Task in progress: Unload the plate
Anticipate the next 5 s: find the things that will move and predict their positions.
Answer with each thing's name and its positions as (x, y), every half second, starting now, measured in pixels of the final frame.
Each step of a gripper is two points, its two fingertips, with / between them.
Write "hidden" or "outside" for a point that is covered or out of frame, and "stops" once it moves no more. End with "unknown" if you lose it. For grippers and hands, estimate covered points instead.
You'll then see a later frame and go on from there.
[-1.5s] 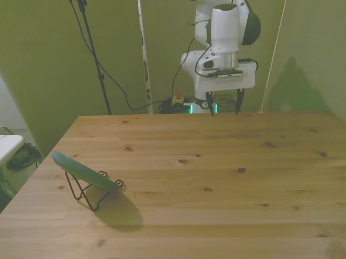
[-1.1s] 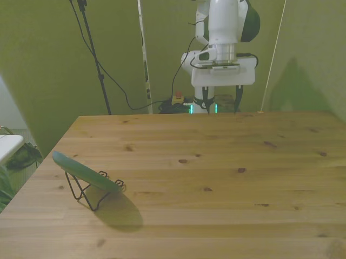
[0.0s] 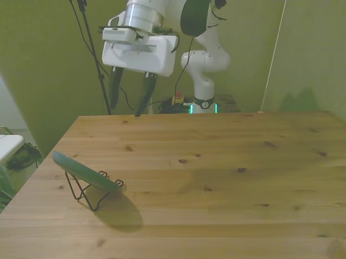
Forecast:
green plate: (87, 172) (87, 172) (87, 172) (87, 172) (87, 172) (87, 172) (87, 172) (74, 173) (66, 170) (100, 135) (177, 136)
black wire plate stand: (92, 189) (92, 189) (92, 189) (92, 189) (92, 189) (92, 189) (92, 189) (80, 191) (76, 193) stops
gripper: (111, 108)/(133, 115) (83, 121)/(95, 128) (93, 146)/(101, 148) (74, 152)/(77, 156) (70, 160)/(72, 167) (69, 163)/(71, 170) (72, 166)/(74, 170) (72, 167)/(73, 168) (71, 164)/(71, 164) (97, 125)/(97, 125) (209, 113)/(209, 113)

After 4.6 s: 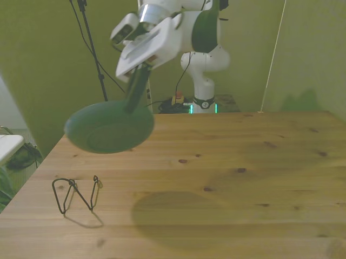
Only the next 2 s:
green plate: (109, 127) (194, 139) (189, 149) (185, 159) (180, 169)
gripper: (116, 115)/(116, 115) (220, 123)/(220, 123) (211, 168)/(211, 168) (201, 179)/(201, 179) (198, 179)/(198, 179)

